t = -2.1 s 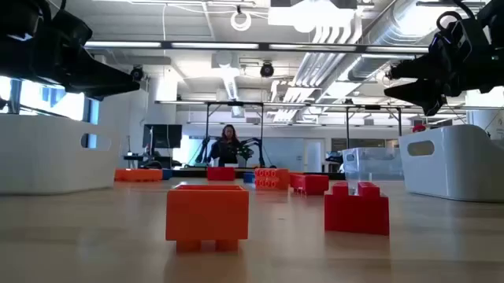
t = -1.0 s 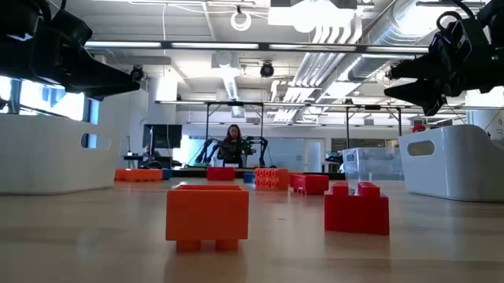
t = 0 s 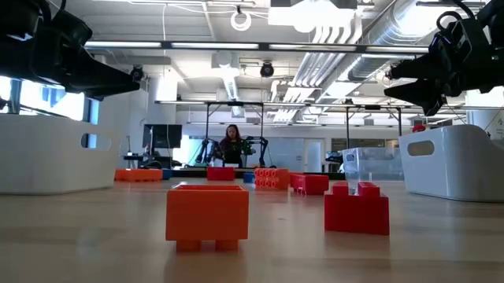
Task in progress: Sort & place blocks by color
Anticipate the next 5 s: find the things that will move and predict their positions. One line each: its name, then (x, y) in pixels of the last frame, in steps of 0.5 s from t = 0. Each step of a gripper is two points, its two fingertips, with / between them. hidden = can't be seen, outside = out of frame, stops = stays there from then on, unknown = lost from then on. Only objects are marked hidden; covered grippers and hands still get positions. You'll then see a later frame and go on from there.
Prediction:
robot's left gripper: (141, 87)/(137, 83) (141, 87)/(137, 83) (141, 87)/(137, 83) (141, 89)/(137, 80) (141, 85)/(138, 70) stops
robot's right gripper: (390, 76)/(385, 93) (390, 75)/(385, 93) (390, 76)/(385, 93) (390, 76)/(385, 93) (393, 39)/(384, 58) (397, 20)/(383, 41) (404, 3)/(383, 32) outside/(416, 21) outside/(498, 60) outside outside

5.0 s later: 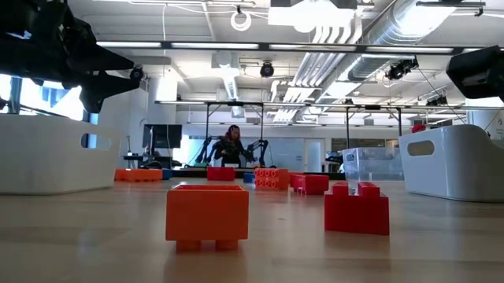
long red brick: hidden hidden hidden (468, 105) (418, 52) hidden hidden hidden hidden hidden hidden
robot's left gripper: (141, 85)/(137, 69) (141, 85)/(137, 69) (141, 86)/(137, 70) (140, 92)/(136, 79) (140, 92)/(136, 80) (141, 84)/(139, 73) (144, 85)/(147, 79) (150, 100)/(159, 98) (151, 123)/(160, 123) (146, 140)/(157, 141) (142, 153)/(152, 156)
robot's right gripper: outside outside outside (469, 113)/(449, 112) (417, 61)/(411, 59) (447, 93)/(442, 87) (480, 129)/(476, 125) (489, 172)/(490, 169) (473, 172)/(473, 170) (480, 174)/(482, 171) (455, 151)/(456, 151)

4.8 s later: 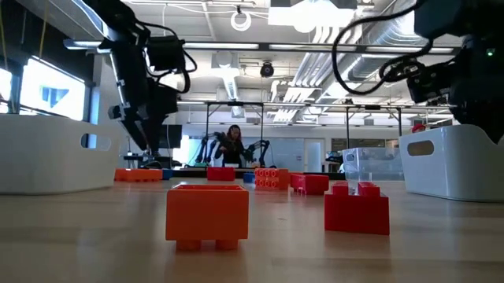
long orange brick: (144, 175) (144, 175) (144, 175) (144, 175) (145, 175) (156, 153) (145, 123) (101, 105) (50, 99) hidden hidden
robot's left gripper: (144, 147)/(155, 150) (142, 158)/(152, 162) (144, 165)/(153, 170) (141, 173)/(150, 178) (147, 174)/(151, 176) (160, 152)/(163, 153) (152, 124)/(155, 123) (103, 116)/(105, 113) (62, 116)/(60, 112) (54, 126)/(52, 121) (55, 126)/(54, 121)
robot's right gripper: (472, 167)/(474, 166) (433, 135)/(436, 136) (432, 134)/(435, 135) (432, 134)/(435, 135) (434, 134)/(437, 136) (442, 134)/(446, 136) (413, 98)/(419, 109) (382, 53)/(381, 76) (423, 29)/(407, 64) outside/(474, 23) outside

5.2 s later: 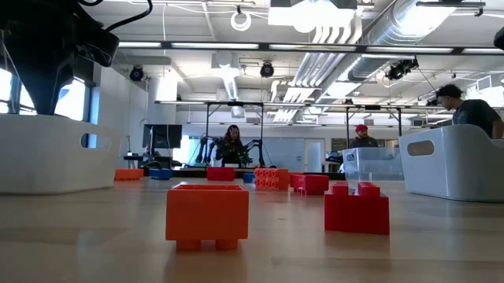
blue brick: hidden hidden hidden hidden hidden (422, 56) (362, 64) (355, 77) (368, 105) (380, 131) (385, 148)
robot's left gripper: (55, 126)/(55, 121) (52, 126)/(55, 121) (45, 126)/(47, 120) (46, 126)/(48, 120) (48, 126)/(48, 120) (94, 121)/(89, 113) (145, 112)/(147, 105) (160, 110)/(168, 106) (161, 110)/(172, 109) (156, 112)/(166, 113) (148, 121)/(159, 122)
robot's right gripper: outside outside outside outside outside (383, 53)/(381, 63) (344, 67)/(347, 70) (347, 82)/(353, 81) (363, 108)/(370, 106) (377, 140)/(384, 137) (386, 157)/(394, 154)

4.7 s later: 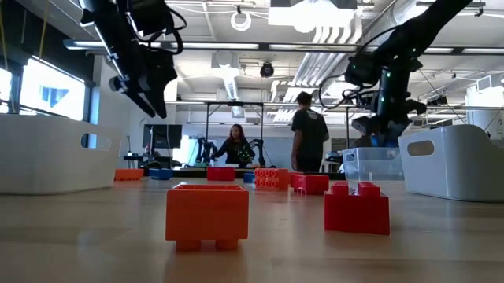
long orange brick: (128, 175) (128, 175) (128, 175) (128, 175) (128, 175) (128, 175) (128, 175) (127, 173) (129, 167) (131, 156) (133, 128)
blue brick: (384, 140) (386, 153) (386, 154) (385, 160) (382, 175) stops
robot's left gripper: (152, 113)/(163, 115) (145, 125)/(157, 125) (139, 145)/(151, 147) (136, 154)/(148, 156) (120, 156)/(133, 158) (122, 157)/(135, 158) (120, 164)/(133, 166) (120, 169)/(131, 171) (121, 169)/(127, 171) (131, 150)/(137, 150) (143, 120)/(147, 119)
robot's right gripper: (382, 148)/(389, 145) (383, 158)/(391, 156) (382, 160)/(390, 159) (377, 160)/(392, 158) (374, 159)/(389, 157) (374, 159)/(389, 157) (374, 159)/(389, 157) (374, 159)/(389, 157) (372, 143)/(386, 142) (362, 127)/(376, 130) (327, 108)/(338, 112)

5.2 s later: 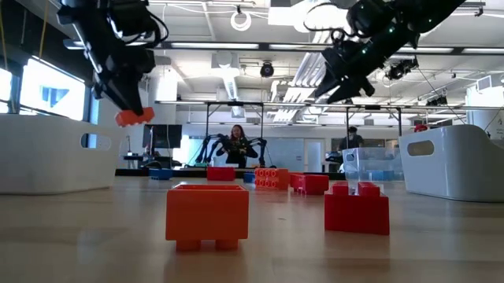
long orange brick: (135, 116) (98, 104) (67, 94) (42, 101) hidden hidden hidden hidden hidden hidden hidden
robot's left gripper: (134, 115)/(138, 113) (103, 106)/(105, 101) (78, 102)/(78, 96) (63, 102)/(60, 95) (33, 138)/(31, 134) (22, 147)/(19, 141) (30, 147)/(27, 141) (60, 120)/(54, 111) (75, 118)/(71, 111) (78, 117)/(74, 111) (79, 117)/(76, 112)
robot's right gripper: (314, 96)/(325, 102) (302, 86)/(311, 94) (297, 105)/(306, 111) (288, 96)/(295, 99) (281, 114)/(287, 117) (280, 143)/(287, 145) (280, 147)/(288, 148) (272, 138)/(278, 139) (240, 124)/(250, 126) (243, 152)/(257, 153) (248, 169)/(262, 168)

